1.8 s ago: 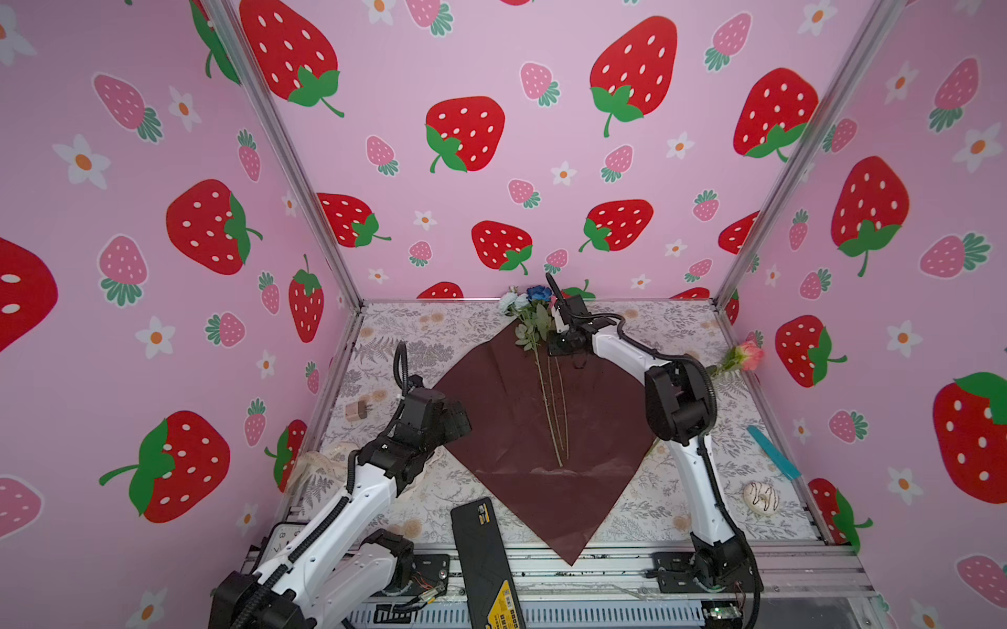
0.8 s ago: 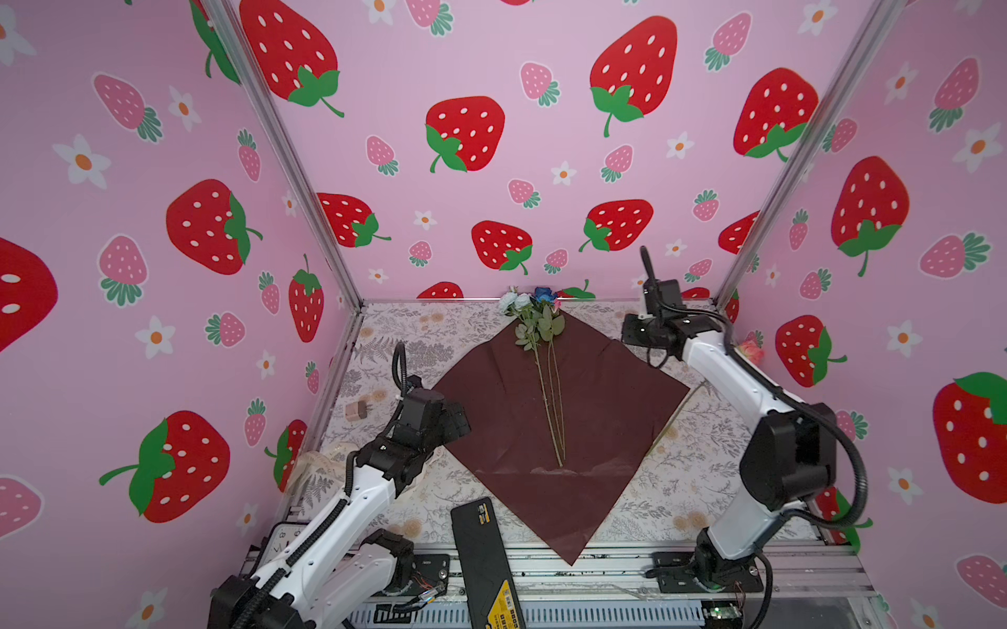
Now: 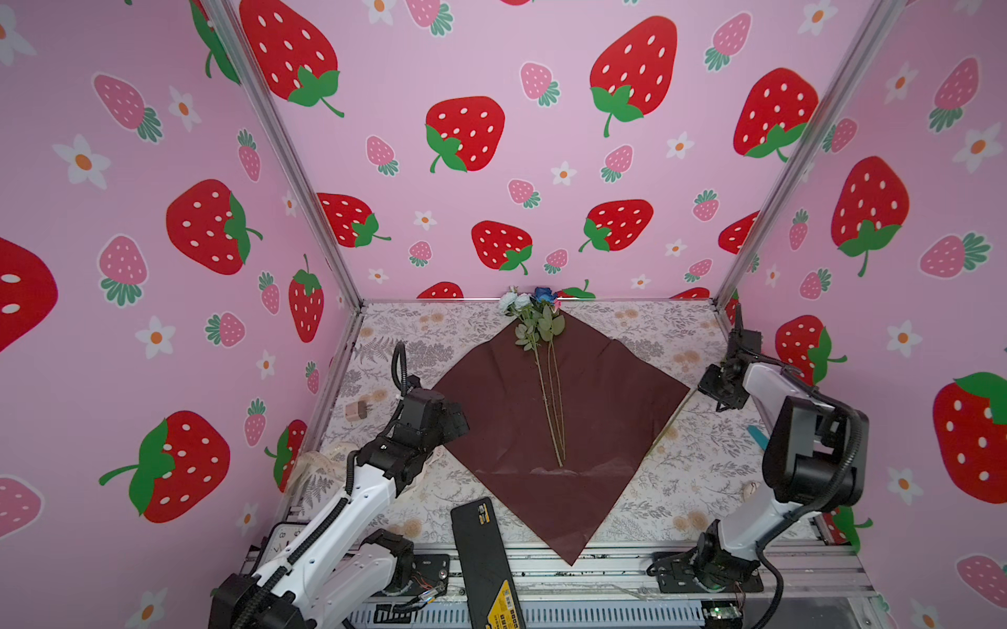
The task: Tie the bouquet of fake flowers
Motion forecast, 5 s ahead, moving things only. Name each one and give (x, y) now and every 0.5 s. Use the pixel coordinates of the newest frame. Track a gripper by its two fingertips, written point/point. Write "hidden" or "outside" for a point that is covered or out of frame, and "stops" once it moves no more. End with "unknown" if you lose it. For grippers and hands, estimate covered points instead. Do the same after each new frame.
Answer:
peach fake rose: (711, 384) (711, 384) (710, 384) (709, 385) (708, 388) (710, 391) (702, 384) (668, 361) (609, 338) (574, 351) (571, 354)
right gripper: (703, 376)/(699, 388) (698, 366)/(694, 380) (699, 365)/(695, 377) (703, 368)/(699, 376) (705, 372)/(702, 378) (704, 377)/(703, 383) (697, 372)/(696, 379) (664, 355)/(663, 362) (607, 335)/(607, 343) (571, 334)/(571, 341) (568, 339)/(568, 352)

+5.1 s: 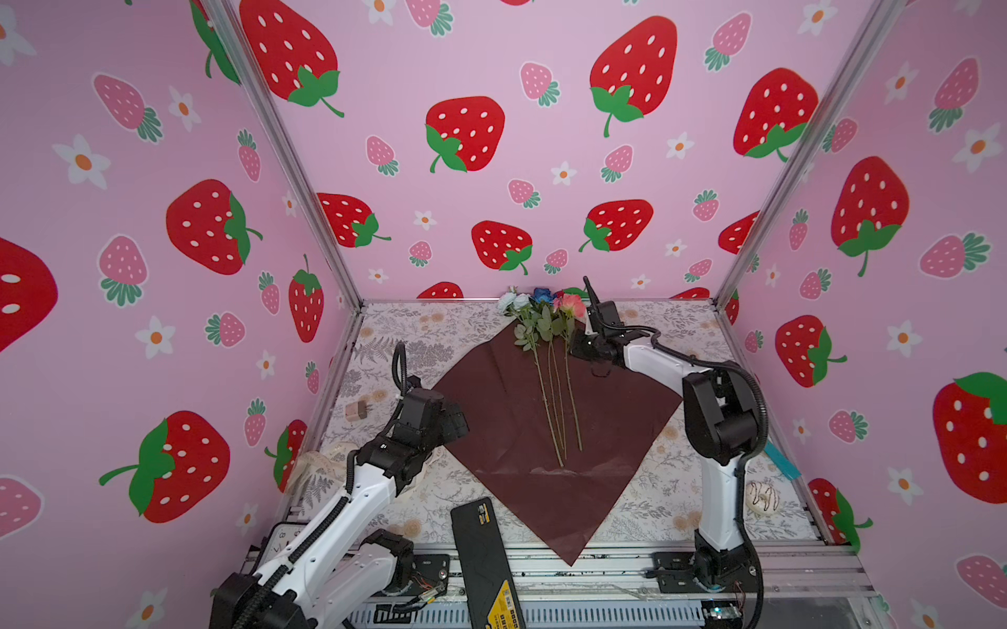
left gripper: (464, 415)/(469, 431) (466, 425)/(471, 440) (469, 434)/(474, 448) (472, 432)/(477, 445) (476, 435)/(480, 448) (485, 444)/(488, 456) (498, 451)/(503, 462) (507, 447)/(511, 459) (510, 443)/(513, 455) (503, 448)/(506, 459) (503, 450)/(506, 459)
right gripper: (568, 340)/(568, 354) (566, 380)/(566, 393) (565, 420)/(565, 432) (549, 415)/(549, 427) (546, 415)/(546, 427) (556, 418)/(557, 432) (574, 425)/(576, 443) (573, 451)/(579, 472) (550, 496)/(559, 520) (513, 525)/(515, 549) (506, 532)/(507, 557)

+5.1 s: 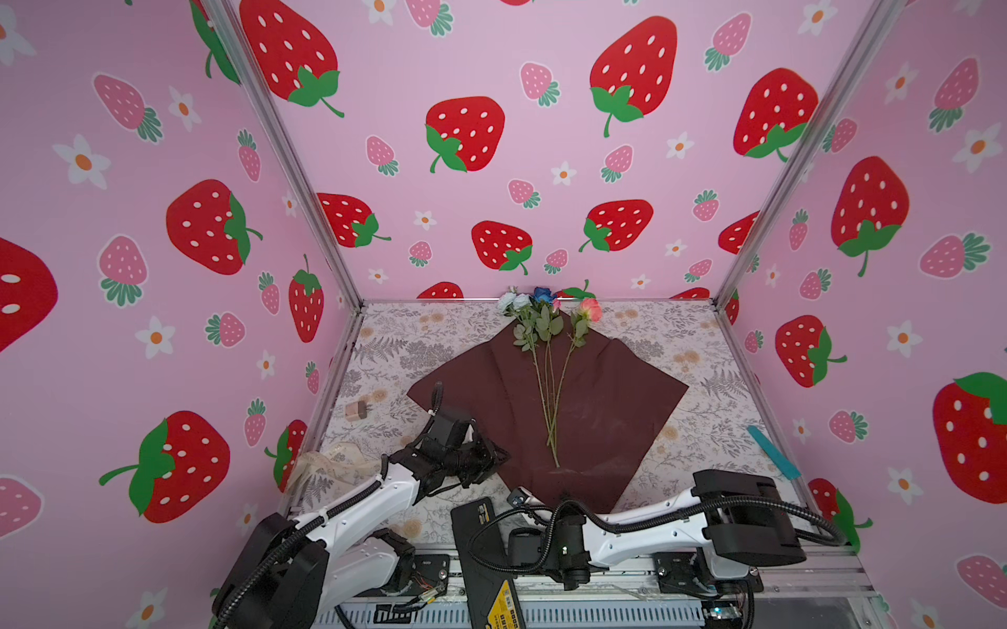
maroon wrapping paper: (555, 425) (560, 420) (560, 417) (558, 411) (556, 405) (554, 402) (550, 399) stops
left gripper: (504, 450)/(507, 459) (500, 454)/(502, 464) (487, 456)/(489, 467) (488, 453)/(489, 464) (489, 450)/(491, 460) (491, 442)/(494, 452) (502, 429)/(505, 441) (513, 428)/(514, 441) (521, 436)/(518, 451) (521, 447)/(514, 461) (516, 446)/(509, 461)
right gripper: (510, 533)/(510, 558) (530, 538)/(530, 558) (536, 527)/(536, 545) (540, 505)/(540, 520) (544, 483)/(544, 494) (545, 456)/(548, 466) (543, 440)/(549, 451) (541, 439)/(549, 451) (541, 442)/(551, 456) (541, 442)/(551, 456) (549, 444)/(560, 460)

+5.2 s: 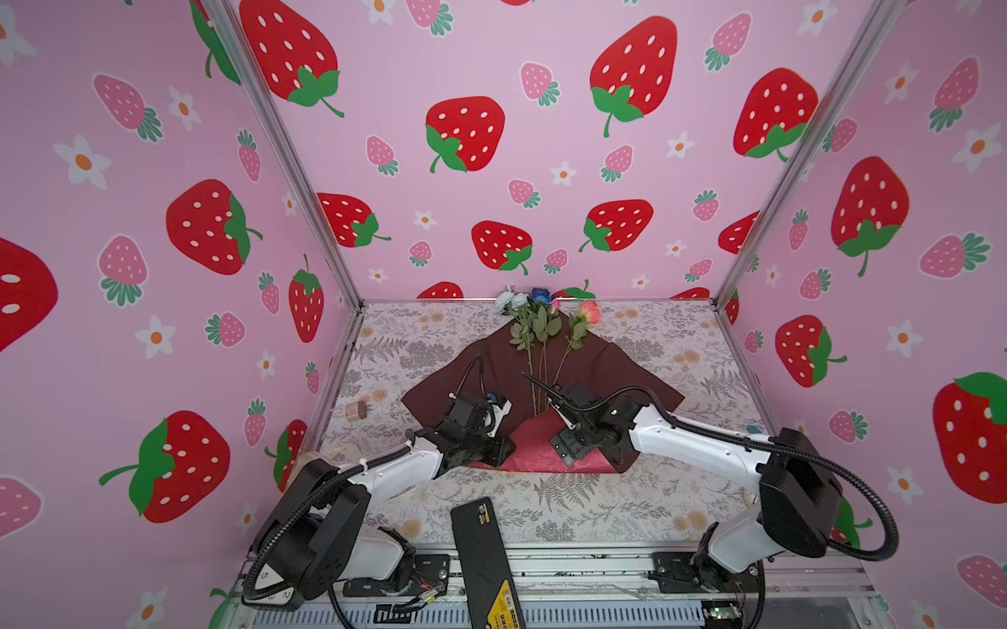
left gripper: (514, 445)/(508, 461) (510, 438)/(506, 455) (504, 439)/(501, 455) (498, 443)/(495, 458) (493, 445)/(490, 461) (484, 447)/(482, 461) (477, 446)/(476, 459) (481, 444)/(479, 455) (480, 436)/(480, 447) (474, 420)/(475, 431) (471, 421)/(473, 432)
right gripper: (554, 445)/(566, 462) (555, 424)/(564, 445) (560, 431)/(567, 453) (569, 454)/(575, 473) (587, 456)/(594, 473) (582, 452)/(588, 468) (552, 436)/(558, 453) (537, 429)/(544, 447) (533, 426)/(540, 443) (532, 426)/(538, 443) (524, 418)/(530, 434)

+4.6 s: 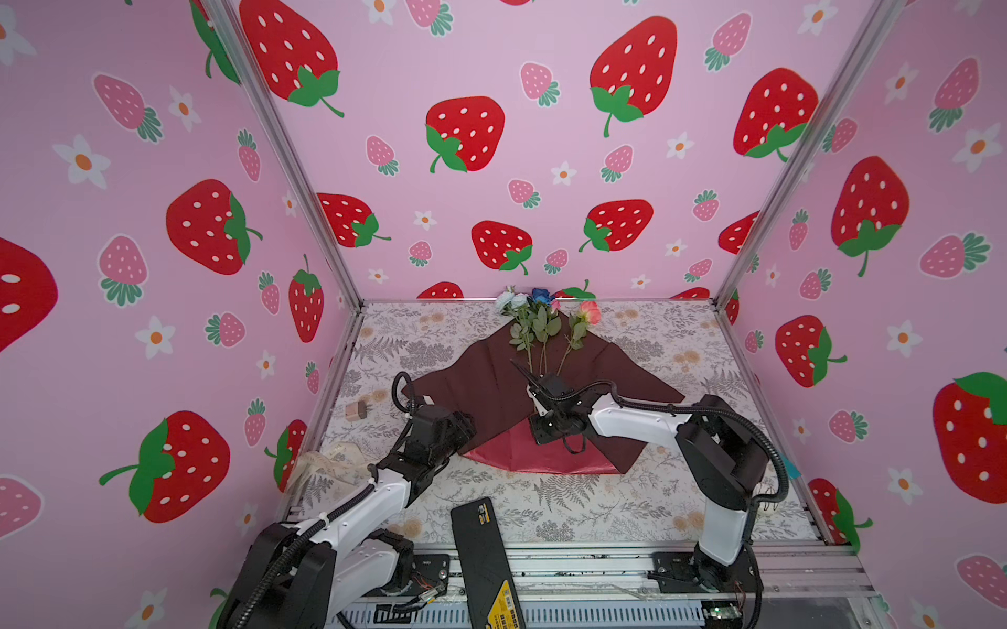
maroon wrapping paper: (546, 399) (548, 399) (549, 399) (552, 399) (561, 399) (571, 398) (578, 396) stops
left gripper: (472, 418)/(474, 429) (470, 422)/(472, 433) (469, 426)/(471, 437) (469, 428)/(472, 439) (485, 424)/(486, 435) (524, 421)/(521, 434) (554, 421)/(548, 436) (557, 429)/(551, 445) (560, 437)/(553, 454) (570, 446)/(562, 463) (571, 450)/(563, 465)
right gripper: (532, 426)/(538, 443) (522, 415)/(528, 432) (513, 405)/(518, 421) (504, 393)/(509, 409) (511, 379)/(517, 394) (562, 376)/(566, 395) (592, 397)/(594, 416) (604, 408)/(605, 426) (616, 419)/(616, 437) (606, 449)/(610, 467) (589, 464)/(595, 478)

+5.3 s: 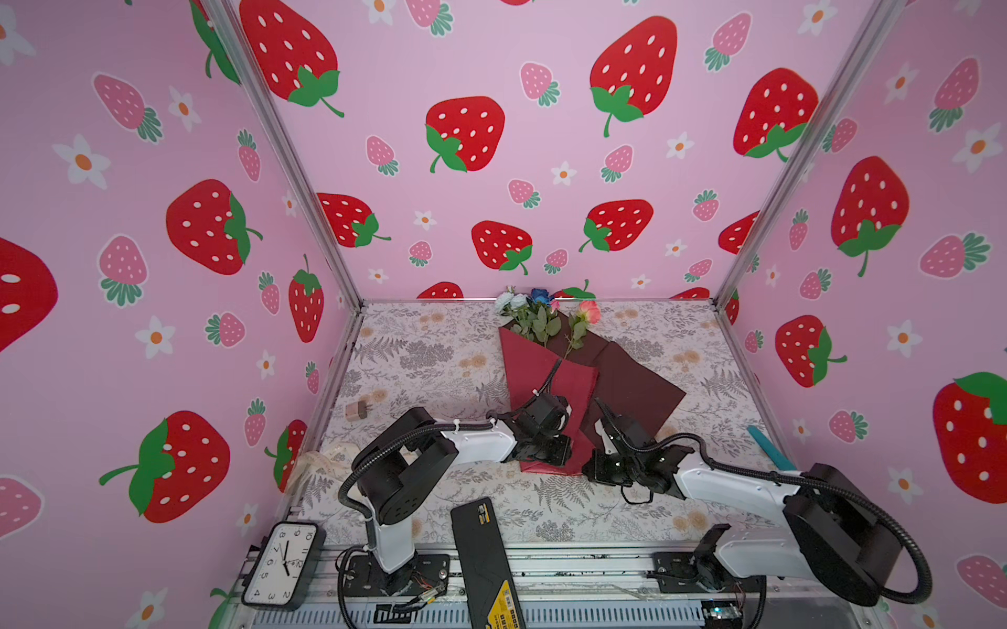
left gripper: (571, 450)/(563, 465) (571, 450)/(563, 465) (570, 450)/(563, 465) (570, 450)/(563, 465) (575, 443)/(566, 460) (575, 439)/(565, 457) (567, 440)/(558, 458) (564, 439)/(556, 456) (558, 437)/(552, 454) (542, 428)/(538, 444) (519, 414)/(516, 430)
right gripper: (585, 465)/(592, 478) (592, 467)/(598, 480) (607, 469)/(609, 481) (625, 469)/(623, 481) (625, 457)/(626, 470) (620, 454)/(624, 468) (608, 454)/(614, 466) (617, 434)/(621, 445) (627, 431)/(631, 442) (605, 430)/(608, 441) (560, 425)/(562, 437)

